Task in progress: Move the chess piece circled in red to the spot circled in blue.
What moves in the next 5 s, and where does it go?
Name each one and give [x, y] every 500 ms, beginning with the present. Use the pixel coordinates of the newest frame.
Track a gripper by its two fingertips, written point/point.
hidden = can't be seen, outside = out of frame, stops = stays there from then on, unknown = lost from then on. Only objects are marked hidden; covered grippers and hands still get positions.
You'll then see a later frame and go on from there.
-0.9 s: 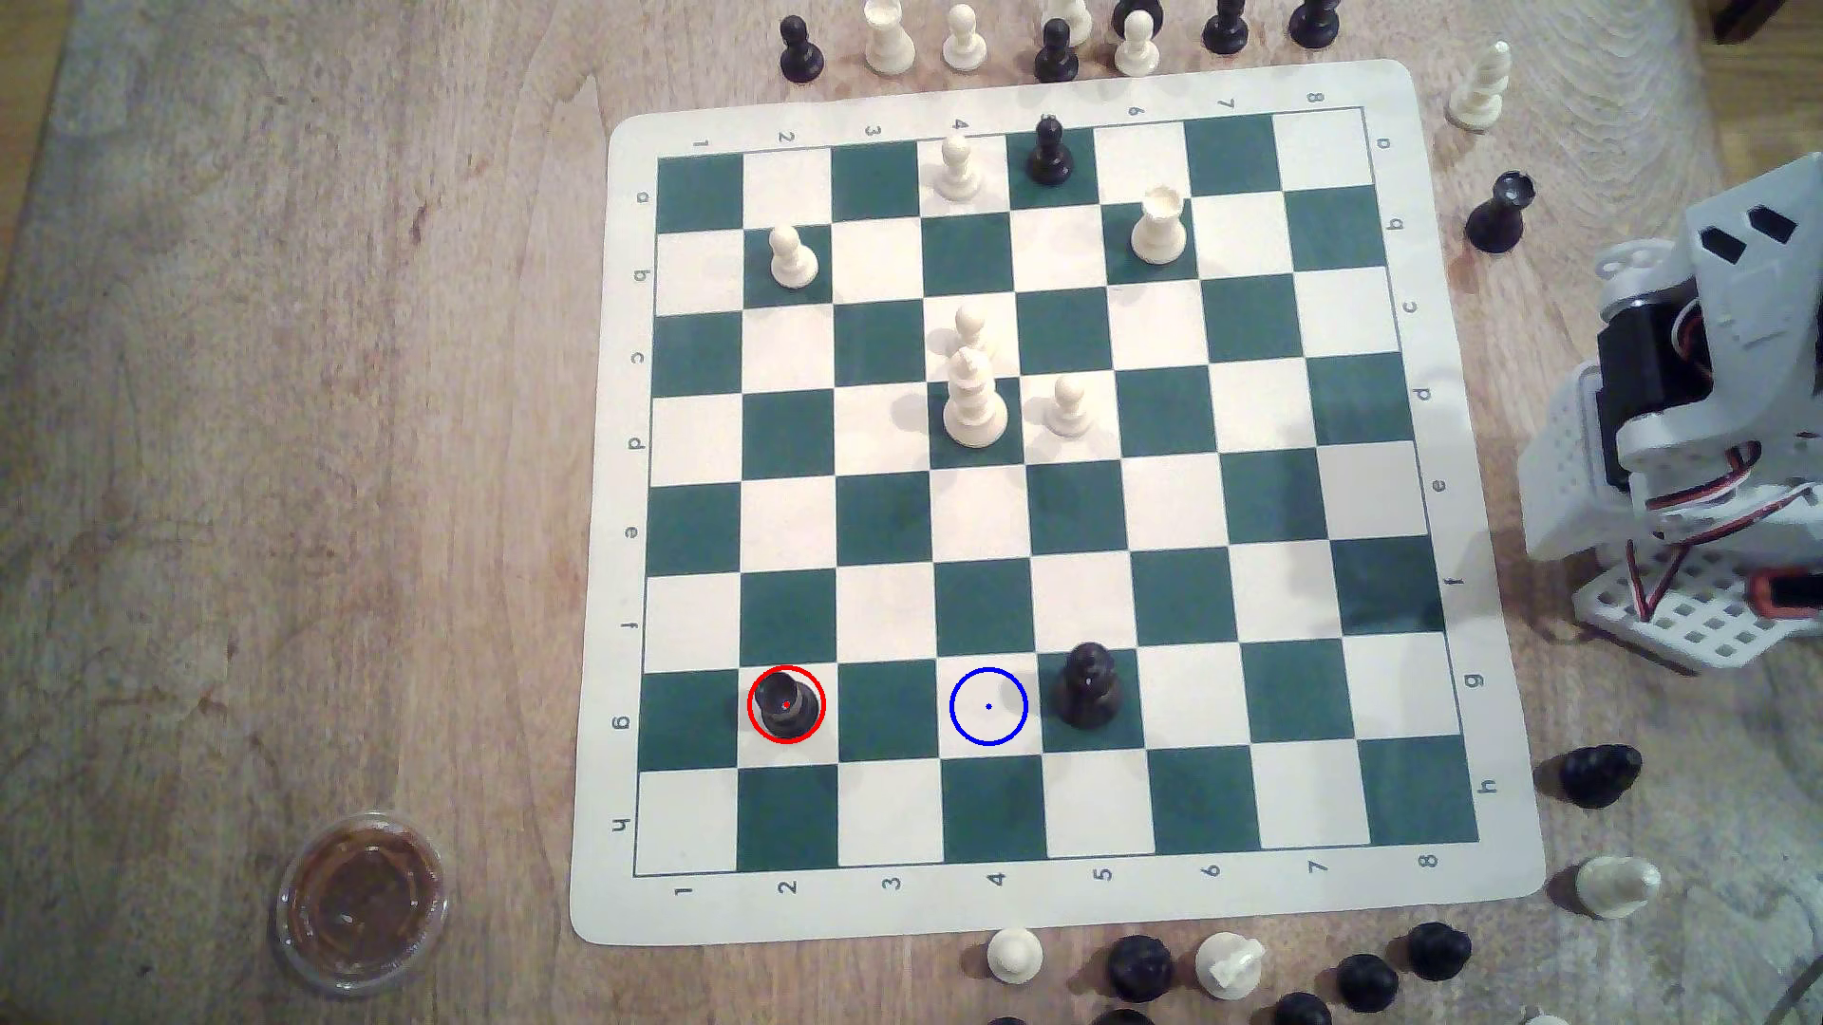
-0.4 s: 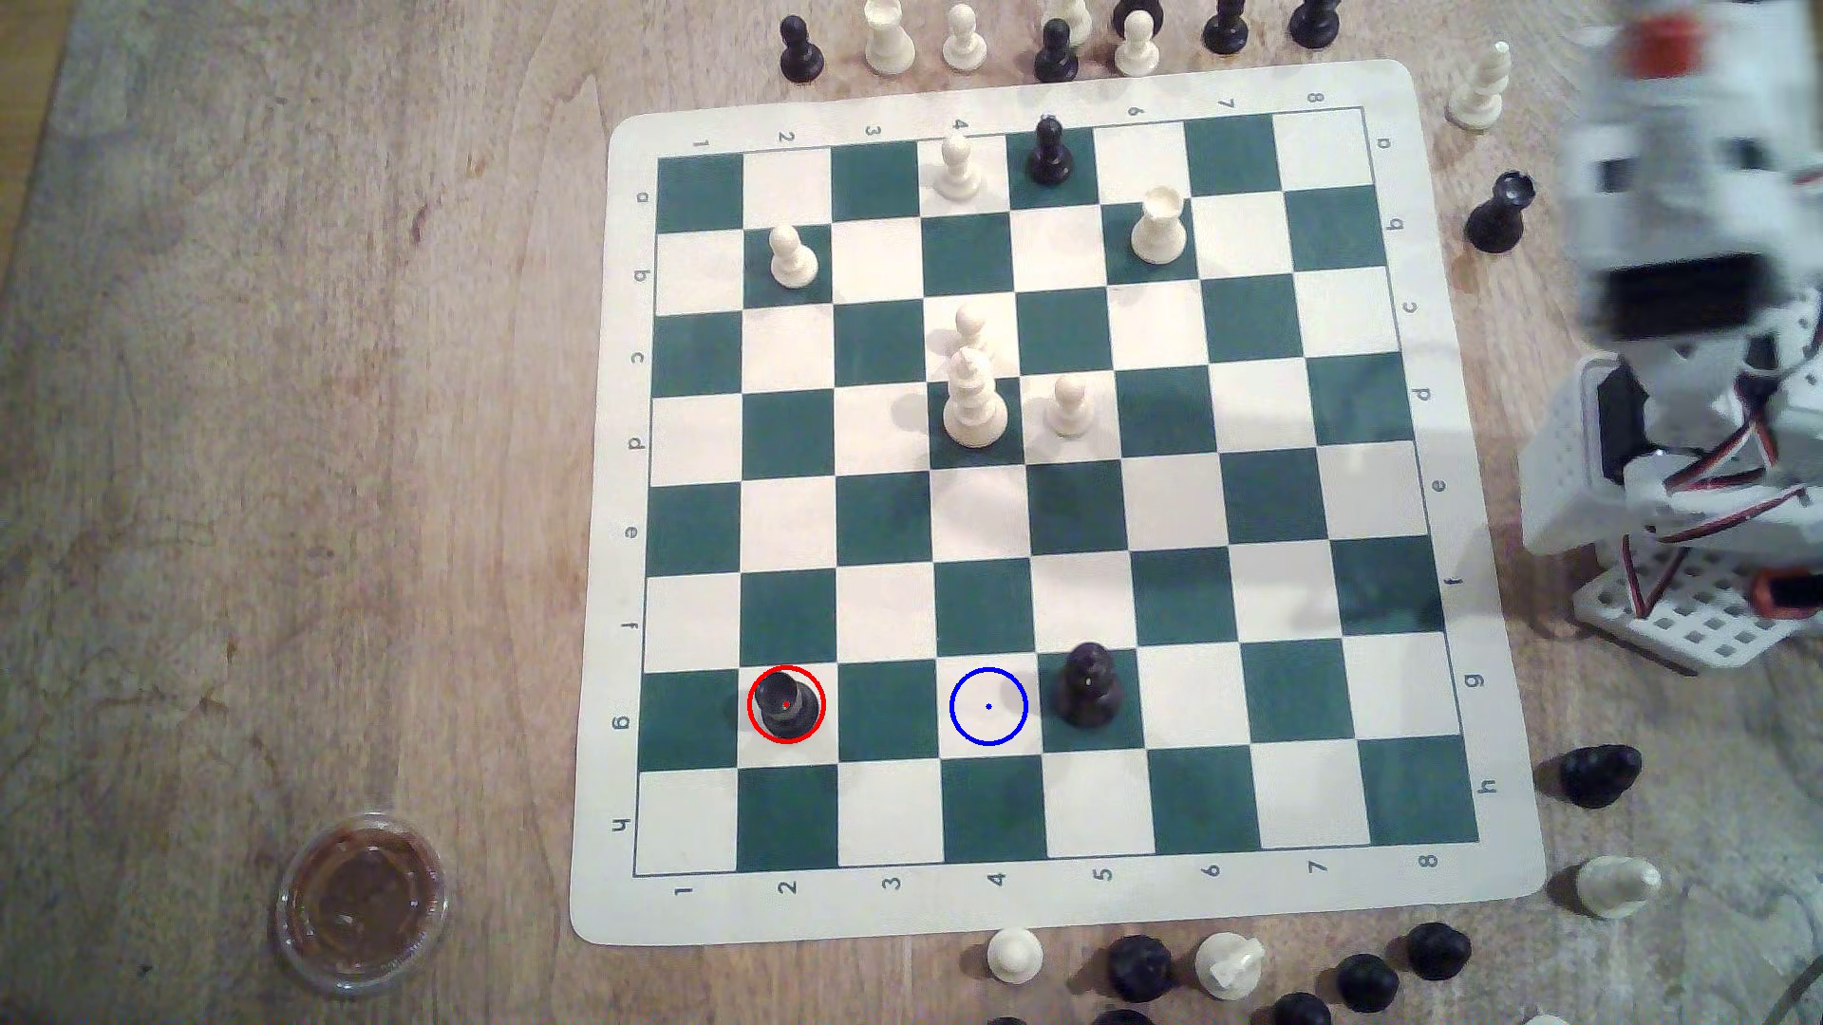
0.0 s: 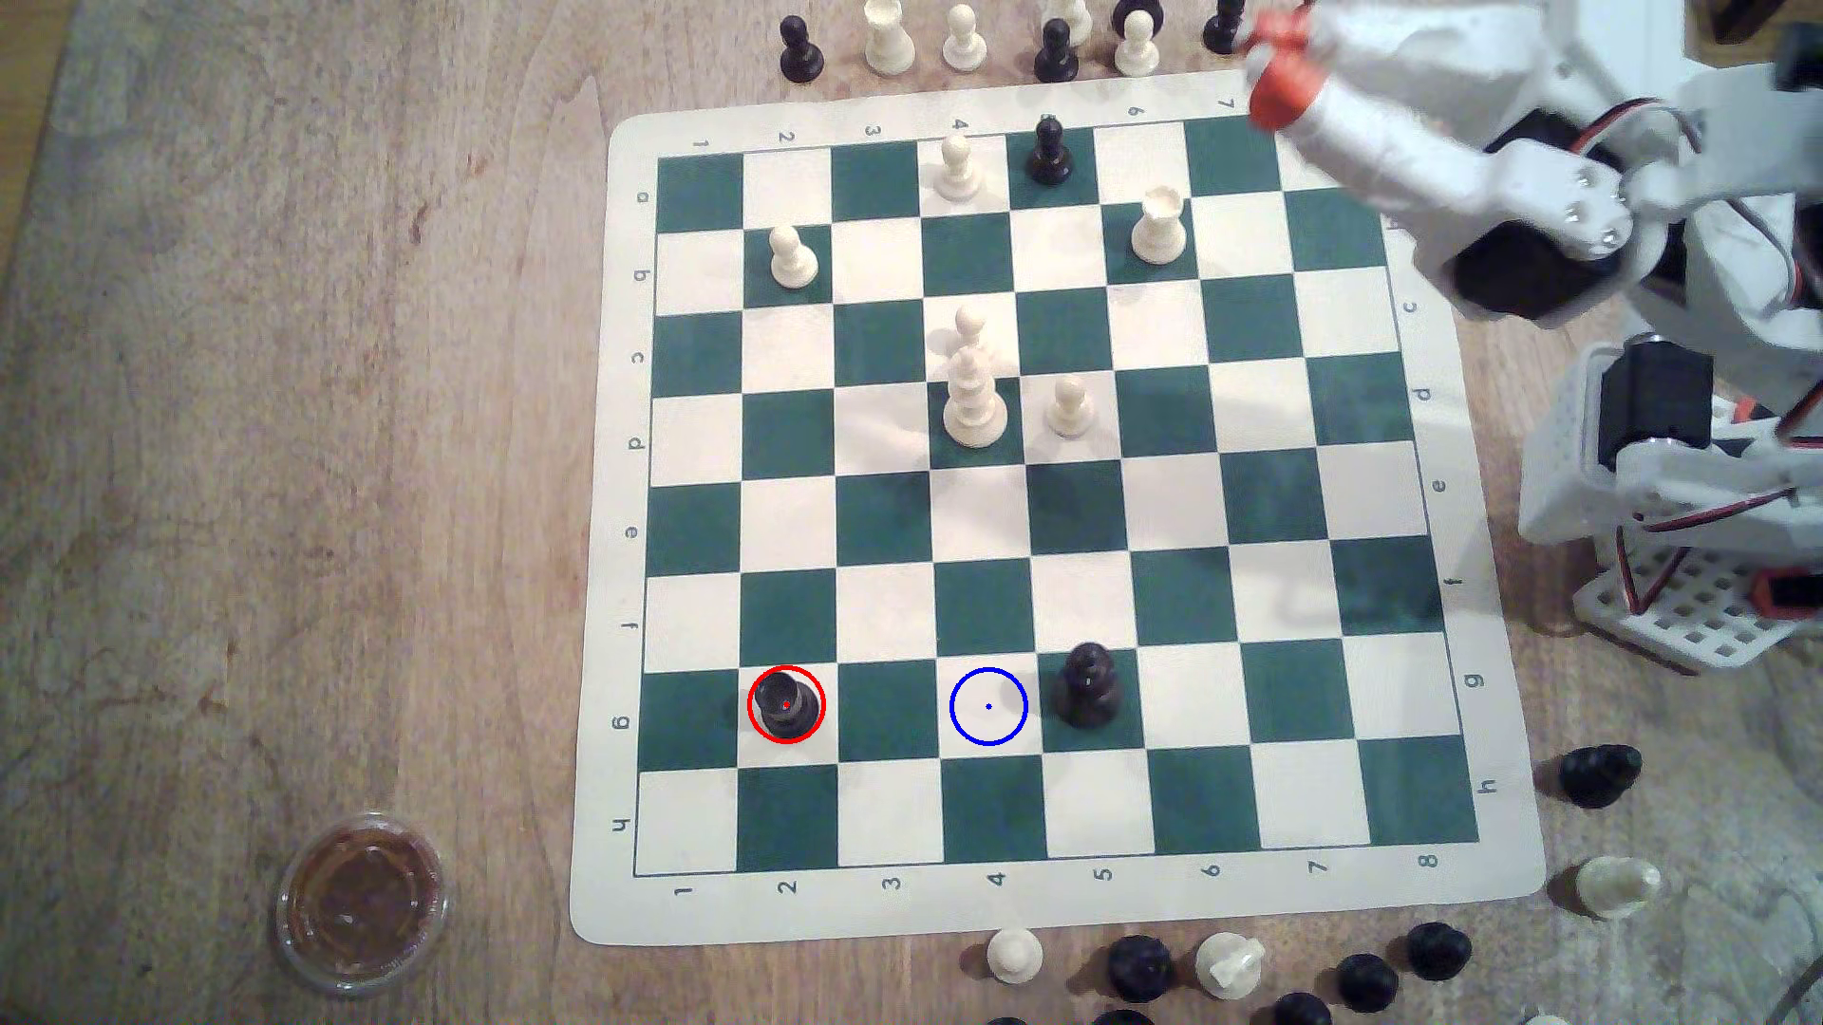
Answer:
gripper: [1191, 123]/[1191, 122] [1208, 363]/[1208, 351] [1154, 428]/[1153, 364] [1027, 551]/[1017, 477] [928, 622]/[915, 552] [848, 651]/[844, 587] [836, 724]/[830, 660] [818, 720]/[814, 658] [801, 744]/[796, 685] [777, 711]/[775, 660] [766, 724]/[764, 673]

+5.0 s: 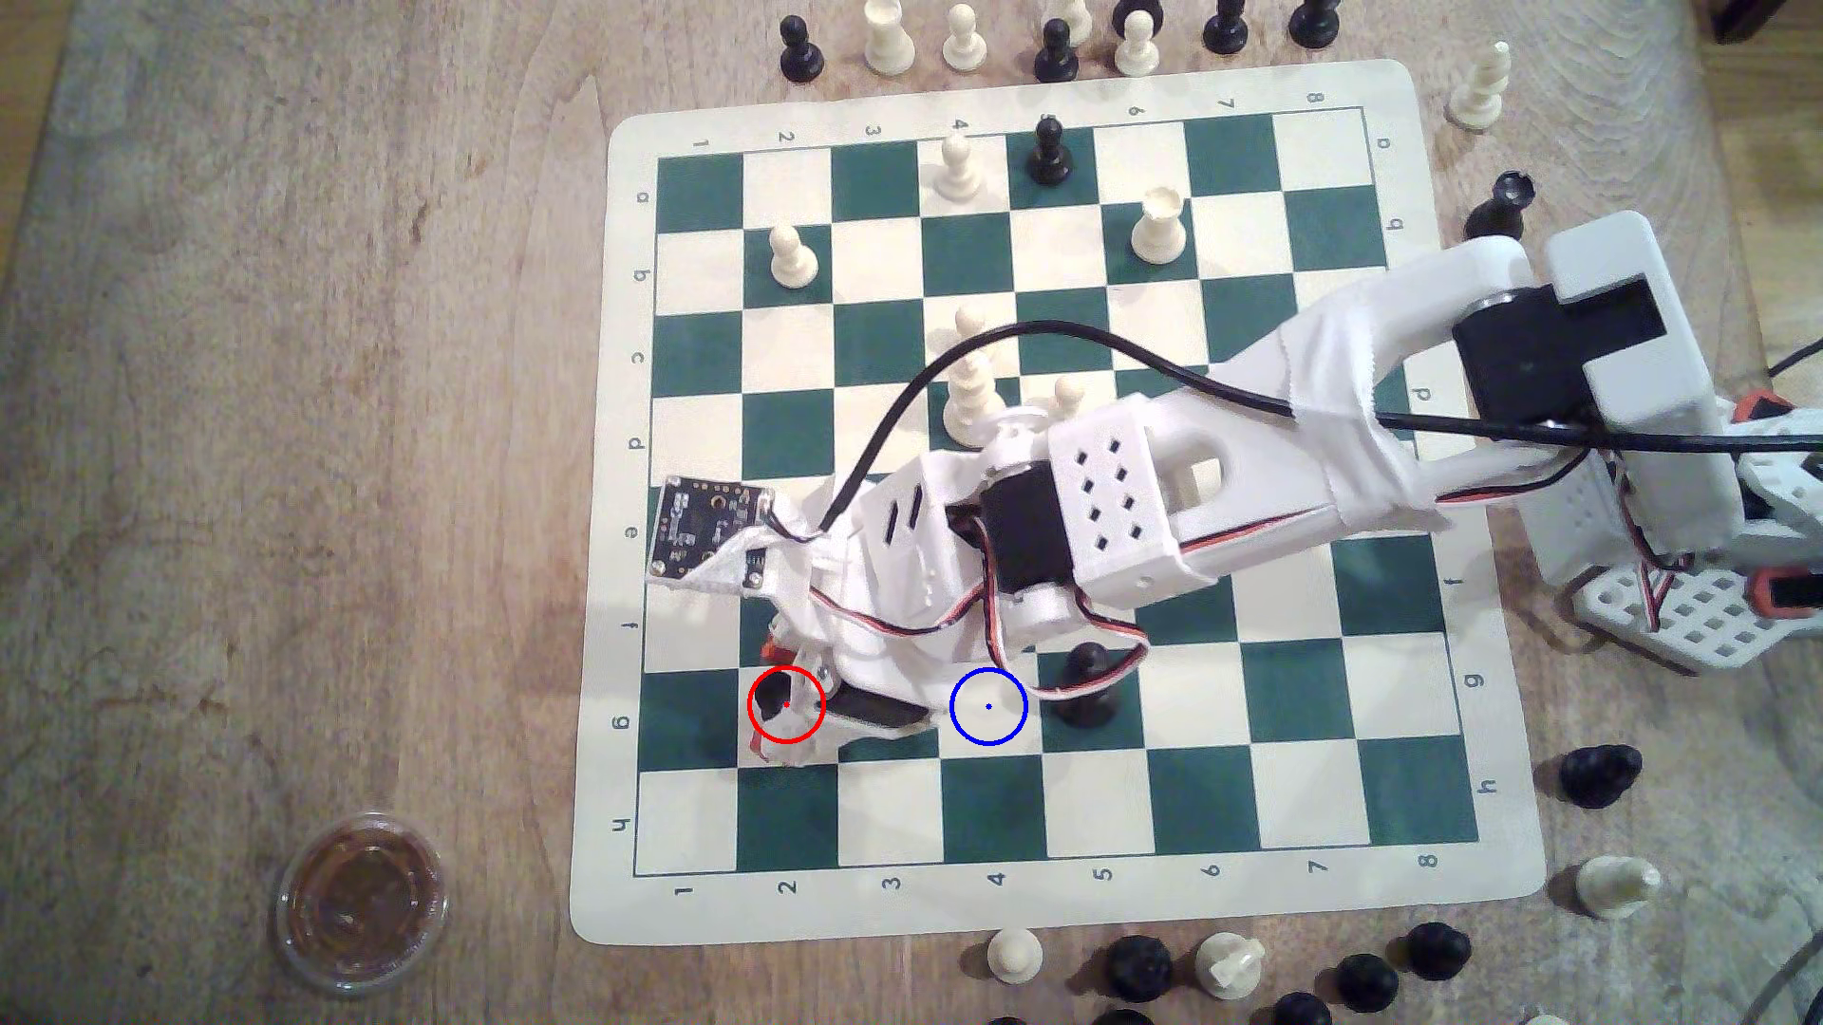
black rook: [786, 703] [786, 691] [785, 686] [779, 693] [778, 695] [775, 689] [759, 673] [756, 657] [908, 679] [955, 685] [968, 690]
gripper: [766, 724]/[764, 673] [758, 727]/[757, 682] [763, 725]/[763, 723] [765, 727]/[762, 666] [766, 726]/[765, 700] [765, 727]/[763, 674] [757, 727]/[756, 701] [700, 693]/[699, 665] [888, 735]/[883, 709] [935, 735]/[929, 709] [952, 741]/[946, 715]

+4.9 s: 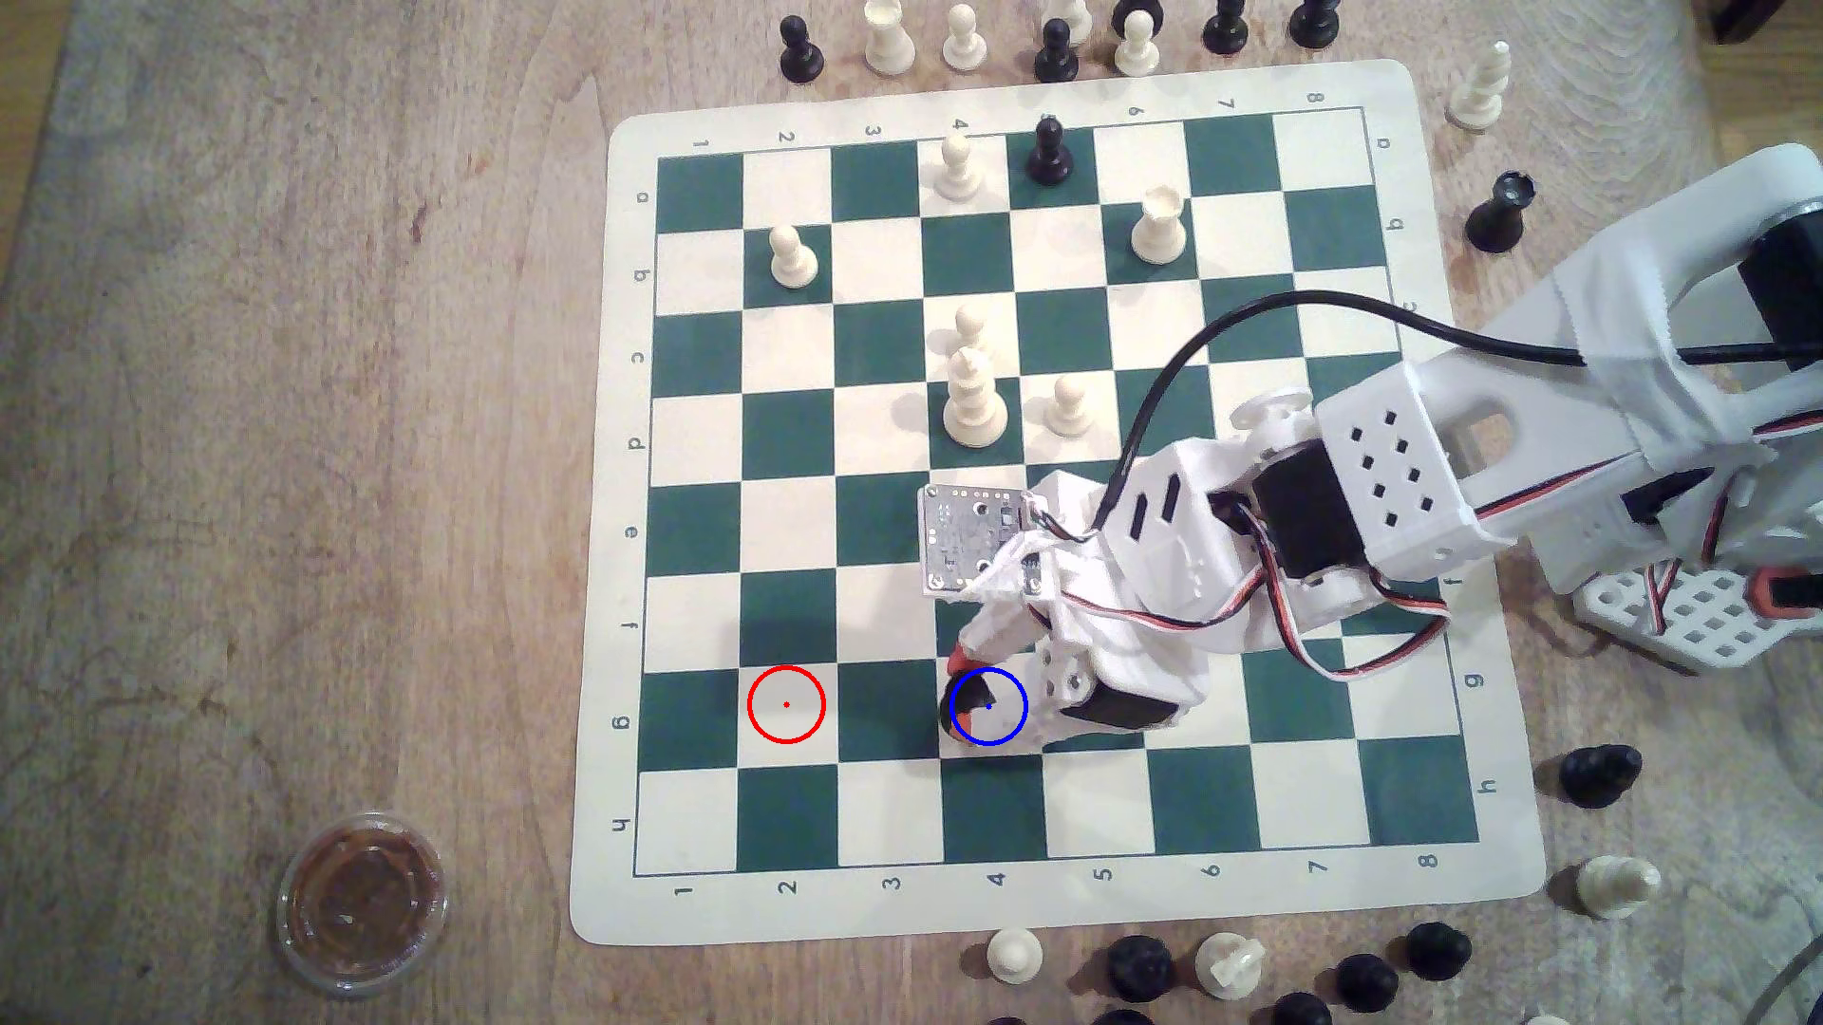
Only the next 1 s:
gripper: [952, 741]/[946, 715] [948, 728]/[942, 700] [955, 724]/[940, 659]

